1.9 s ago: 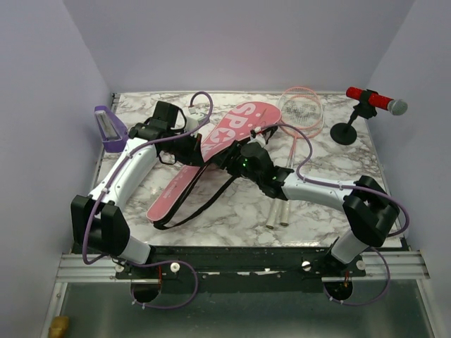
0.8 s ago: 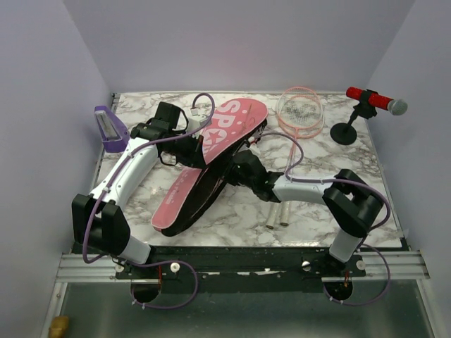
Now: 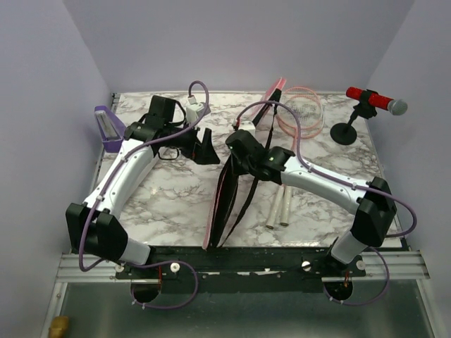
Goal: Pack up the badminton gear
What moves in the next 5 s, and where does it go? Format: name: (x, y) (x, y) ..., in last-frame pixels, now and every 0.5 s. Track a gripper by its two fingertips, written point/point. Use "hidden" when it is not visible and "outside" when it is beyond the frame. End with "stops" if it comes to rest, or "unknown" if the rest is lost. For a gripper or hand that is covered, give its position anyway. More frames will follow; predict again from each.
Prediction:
pink racket bag: (238, 163) (228, 168) (222, 160) (220, 161) (219, 163) (218, 163) (218, 163) (218, 163) (217, 165) (218, 172) (217, 175)
robot's left gripper: (207, 152)/(220, 161) (216, 177)/(225, 189) (213, 174)/(224, 186) (208, 170)/(221, 181) (191, 173)/(208, 187) (196, 178)/(211, 196) (193, 168)/(212, 182) (193, 169)/(212, 182) (197, 173)/(203, 176) (196, 172)/(196, 172) (199, 173)/(199, 173)
robot's right gripper: (234, 165)/(234, 165) (230, 173)/(230, 173) (224, 164)/(224, 164) (221, 166)/(221, 166) (217, 165)/(217, 165) (216, 164)/(216, 164) (215, 165)/(215, 165) (214, 164)/(214, 164) (213, 166)/(213, 166) (229, 178)/(229, 178) (232, 183)/(245, 184)

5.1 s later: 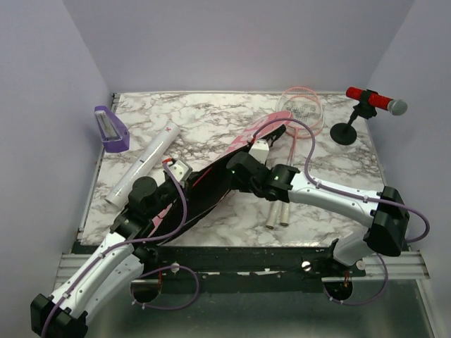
pink racket bag: (217, 176) (216, 177) (215, 177) (215, 173) (215, 175) (214, 180) (213, 179) (213, 180) (209, 181) (202, 182) (203, 181)
robot's left gripper: (199, 173)/(199, 173) (198, 172)/(198, 172) (198, 172)/(198, 172) (197, 172)/(197, 172) (198, 165)/(212, 180) (215, 164)/(225, 183) (210, 157)/(220, 176) (215, 158)/(216, 159) (210, 147)/(210, 147) (206, 142)/(206, 142) (206, 147)/(206, 147)
robot's right gripper: (233, 179)/(247, 181) (237, 156)/(250, 161) (237, 154)/(250, 161) (242, 153)/(245, 157) (234, 150)/(234, 150) (226, 149)/(226, 149) (223, 148)/(223, 148) (221, 147)/(221, 147) (228, 135)/(237, 140) (283, 138)/(297, 149) (288, 147)/(298, 152)

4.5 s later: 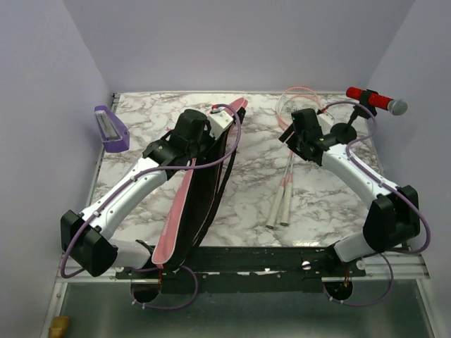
pink racket bag: (202, 182) (203, 181) (205, 180) (210, 174) (218, 165) stops
pink badminton racket: (295, 146) (296, 146) (297, 147) (292, 146) (283, 144) (262, 179) (263, 198) (262, 209) (254, 204) (244, 188) (236, 177)
robot's left gripper: (206, 142)/(206, 142) (206, 147)/(206, 147) (212, 151)/(212, 151) (226, 140)/(226, 140) (229, 136)/(229, 136) (226, 135)/(226, 135) (225, 135)/(225, 135) (224, 134)/(224, 134) (232, 139)/(232, 139) (234, 142)/(234, 142) (230, 137)/(230, 137)
robot's right gripper: (284, 139)/(297, 150) (289, 147)/(298, 152) (295, 150)/(300, 153) (299, 153)/(299, 153) (282, 154)/(282, 154) (266, 191)/(266, 191) (265, 213)/(265, 213) (269, 222)/(269, 222) (253, 218)/(253, 218) (244, 197)/(244, 197) (236, 182)/(236, 182)

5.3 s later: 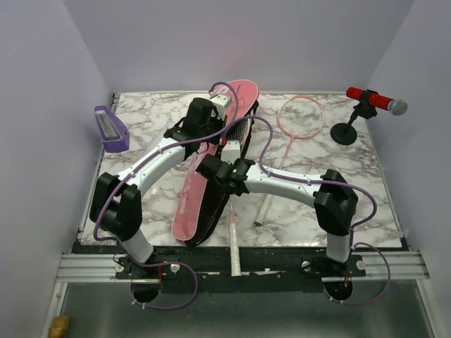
pink racket bag: (216, 161) (218, 165) (219, 169) (220, 149) (225, 171) (224, 171) (223, 171) (222, 169) (221, 168) (221, 166) (222, 163)
pink badminton racket: (230, 173) (227, 176) (227, 180) (225, 164) (230, 186) (228, 189) (226, 192) (225, 192) (225, 181) (226, 166) (226, 158)
robot's left gripper: (227, 135)/(227, 135) (227, 138)/(227, 138) (231, 142)/(231, 142) (229, 126)/(229, 126) (235, 147)/(235, 147) (236, 148)/(236, 148) (236, 145)/(236, 145) stops
robot's right gripper: (230, 181)/(230, 181) (225, 185)/(225, 185) (225, 186)/(225, 186) (222, 175)/(222, 175) (229, 168)/(243, 170) (225, 207)/(236, 208) (218, 219)/(225, 220) (216, 222)/(216, 222) (222, 214)/(222, 214) (220, 183)/(220, 183) (219, 178)/(219, 178)

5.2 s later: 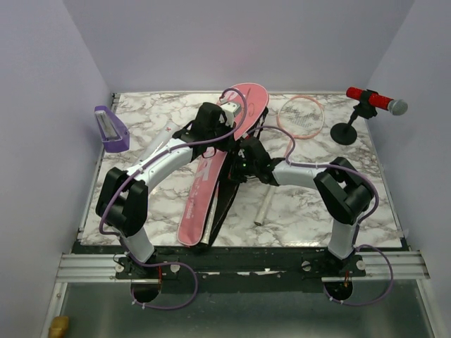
pink racket bag: (222, 162) (221, 164) (221, 169) (219, 169) (217, 169) stops
pink badminton racket: (288, 150) (288, 150) (288, 150) (284, 158) (280, 167) (275, 176) (271, 192) (277, 209) (257, 212) (245, 207) (237, 190)
robot's left gripper: (236, 144)/(236, 144) (234, 142)/(234, 142) (232, 145)/(232, 145) (228, 144)/(228, 144) stops
robot's right gripper: (220, 178)/(220, 178) (214, 172)/(218, 174) (242, 149)/(252, 156) (276, 154)/(286, 160) (285, 162)/(285, 162) (272, 192)/(272, 192) (274, 206)/(274, 206) (279, 221)/(279, 221) (263, 226)/(263, 226) (245, 219)/(245, 219) (236, 196)/(236, 196)

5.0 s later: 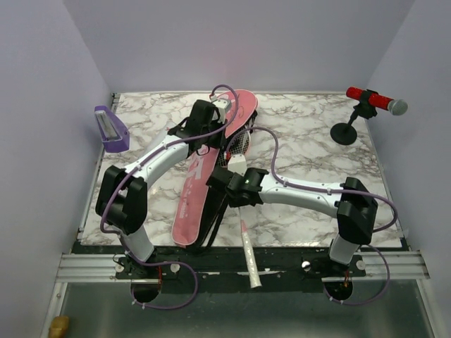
pink racket bag: (214, 167) (218, 169) (217, 170) (220, 172) (225, 172) (229, 177) (230, 177) (229, 176) (232, 170) (234, 183) (234, 194)
pink badminton racket: hidden (226, 162) (224, 163) hidden (227, 166) (233, 171) (234, 172) (233, 171) (233, 168) (234, 179) (236, 188)
pink badminton racket: (237, 192) (228, 168) (226, 165) (227, 165) (228, 168) (233, 173) (233, 173) (232, 173) (231, 169) (233, 180) (233, 190)
robot's left gripper: (226, 141)/(226, 141) (228, 143)/(228, 143) (228, 146)/(228, 146) (231, 146)/(231, 146) (231, 144)/(231, 144) (238, 150)/(238, 150) (238, 150)/(238, 150) (237, 149)/(237, 149) (236, 141)/(242, 143) (222, 142)/(234, 146) (189, 124)/(203, 142)
robot's right gripper: (238, 199)/(238, 199) (224, 181)/(224, 181) (223, 178)/(223, 178) (224, 171)/(224, 171) (225, 162)/(239, 162) (239, 166)/(256, 169) (236, 182)/(252, 185) (237, 180)/(239, 180) (235, 159)/(235, 159) (241, 177)/(241, 177) (240, 185)/(240, 185)

